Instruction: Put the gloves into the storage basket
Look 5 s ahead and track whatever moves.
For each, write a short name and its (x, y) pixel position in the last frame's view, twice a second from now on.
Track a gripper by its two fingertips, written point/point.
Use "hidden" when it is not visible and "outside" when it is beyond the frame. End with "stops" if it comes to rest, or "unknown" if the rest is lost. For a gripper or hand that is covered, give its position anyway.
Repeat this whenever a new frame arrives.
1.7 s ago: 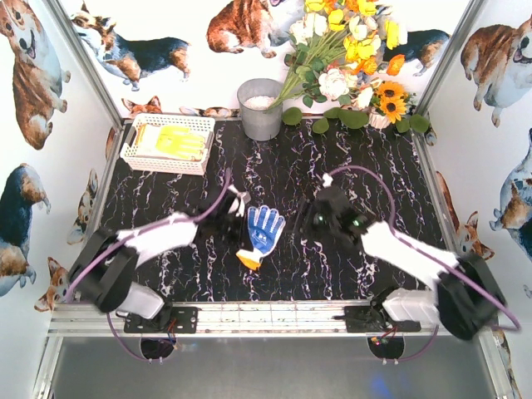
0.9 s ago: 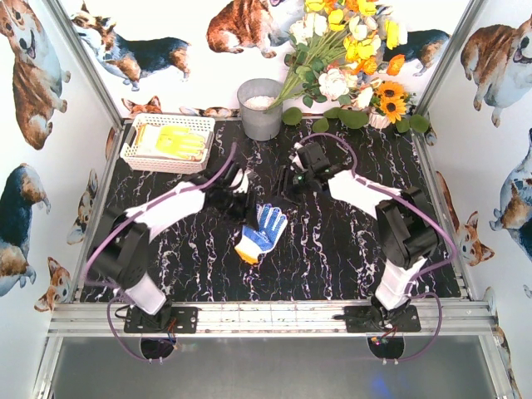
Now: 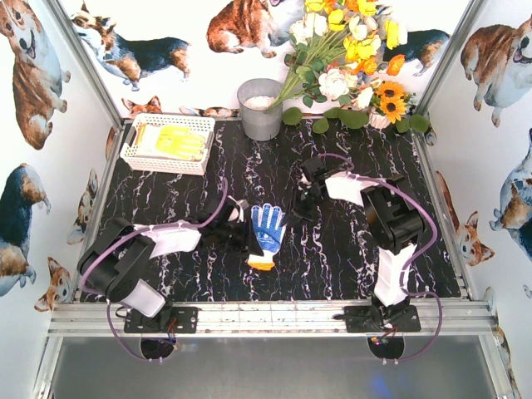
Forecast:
blue and white glove with orange cuff: (266, 235) (264, 226) (261, 217) (261, 217) (261, 217) (261, 217) (264, 215) (269, 211) (273, 211) (276, 211) (281, 206)
robot's left gripper: (257, 256)/(263, 254) (256, 238)/(257, 238) (235, 223)/(244, 223) (252, 204)/(257, 204) (259, 220)/(261, 220) (259, 220)/(261, 220) (253, 212)/(263, 211) (242, 215)/(252, 212) (250, 224)/(257, 220) (262, 227)/(262, 226) (270, 213)/(270, 213)
robot's right gripper: (282, 225)/(286, 227) (289, 221)/(293, 223) (284, 206)/(291, 210) (285, 194)/(293, 198) (281, 197)/(288, 202) (271, 204)/(279, 208) (277, 209)/(278, 209) (289, 205)/(290, 205) (289, 205)/(290, 205) (290, 204)/(290, 205) (295, 196)/(306, 205)

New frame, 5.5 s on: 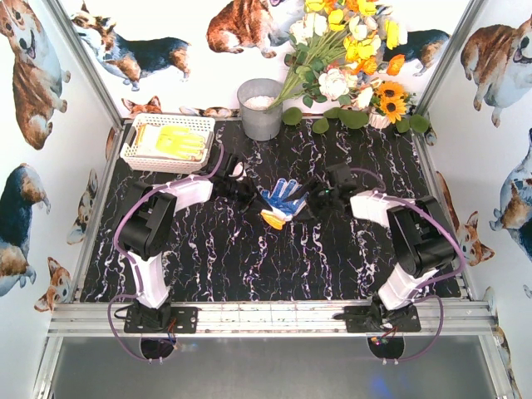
blue and white glove with orange cuff: (282, 202) (283, 199) (283, 196) (283, 195) (280, 194) (279, 193) (279, 193) (276, 192) (267, 191) (246, 195) (230, 184)
robot's left gripper: (272, 210)/(272, 210) (275, 204)/(275, 204) (275, 200)/(275, 200) (275, 199)/(275, 199) (271, 208)/(278, 191) (279, 199)/(281, 186) (277, 198)/(280, 184) (279, 197)/(280, 194) (265, 197)/(265, 196) (239, 207)/(240, 207) (222, 178)/(222, 178)
robot's right gripper: (284, 201)/(292, 217) (282, 200)/(287, 217) (280, 196)/(284, 214) (279, 201)/(280, 205) (276, 198)/(276, 199) (273, 197)/(273, 198) (272, 197)/(272, 198) (268, 198)/(268, 199) (265, 193)/(267, 201) (274, 187)/(279, 194) (286, 188)/(293, 194)

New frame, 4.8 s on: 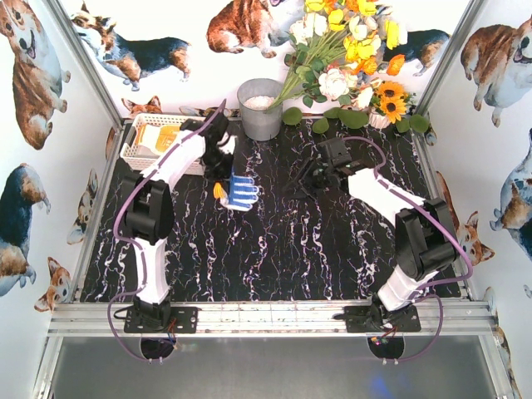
blue and white glove with orange cuff: (237, 192) (221, 175) (206, 158) (196, 147) (190, 143) (186, 144) (182, 144) (177, 145) (174, 144) stops
robot's left gripper: (228, 193)/(229, 193) (213, 168)/(213, 168) (199, 158)/(199, 158) (187, 146)/(188, 146) (178, 147)/(179, 147) (171, 147)/(171, 147) (168, 145)/(168, 145) (163, 145)/(163, 145) (165, 148)/(165, 148) (165, 148)/(165, 149) (149, 136)/(165, 147)
robot's right gripper: (284, 190)/(290, 196) (289, 190)/(296, 195) (261, 186)/(268, 188) (256, 187)/(264, 188) (261, 191)/(267, 191) (265, 195)/(271, 195) (267, 198)/(273, 199) (267, 200)/(273, 201) stops

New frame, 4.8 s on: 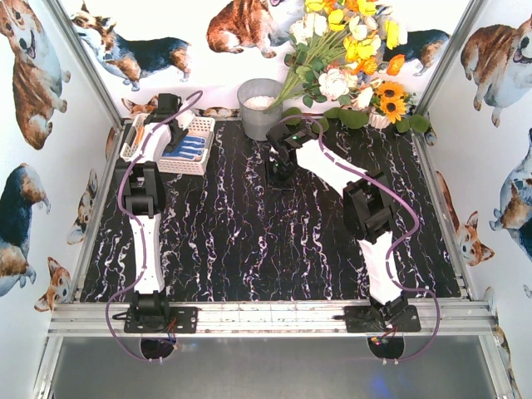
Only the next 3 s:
robot's left gripper: (156, 142)/(166, 149) (141, 128)/(163, 142) (128, 111)/(155, 121) (129, 137)/(160, 136) (131, 199)/(160, 190) (148, 204)/(175, 198) (156, 194)/(183, 192)
robot's right gripper: (264, 201)/(270, 201) (265, 202)/(270, 203) (267, 202)/(272, 202) (295, 176)/(303, 177) (350, 186)/(377, 191) (357, 210)/(385, 213) (348, 205)/(374, 205)

